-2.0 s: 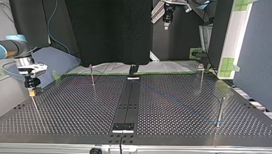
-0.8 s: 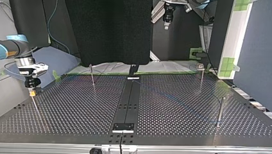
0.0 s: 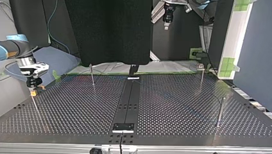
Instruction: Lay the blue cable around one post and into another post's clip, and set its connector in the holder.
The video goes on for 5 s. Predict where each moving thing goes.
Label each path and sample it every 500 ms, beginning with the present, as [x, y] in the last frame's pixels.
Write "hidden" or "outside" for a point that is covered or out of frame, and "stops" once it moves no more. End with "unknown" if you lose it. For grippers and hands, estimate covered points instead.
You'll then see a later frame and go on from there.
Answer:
robot's left gripper: [166, 27] [166, 27] [162, 34] [160, 38] stops

